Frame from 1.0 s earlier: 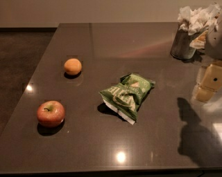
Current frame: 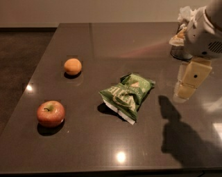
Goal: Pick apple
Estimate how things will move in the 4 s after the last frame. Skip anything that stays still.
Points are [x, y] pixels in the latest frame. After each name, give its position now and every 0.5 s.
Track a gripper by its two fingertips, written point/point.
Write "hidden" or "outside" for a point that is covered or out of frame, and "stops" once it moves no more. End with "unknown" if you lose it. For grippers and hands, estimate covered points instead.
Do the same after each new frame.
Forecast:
robot gripper: [178, 101]/[170, 43] [147, 104]/[137, 47] [121, 113]/[111, 57] [100, 123]/[90, 66] [83, 129]/[76, 73] [65, 134]/[62, 81] [58, 133]/[56, 89] [56, 128]/[54, 99] [56, 124]/[54, 100]

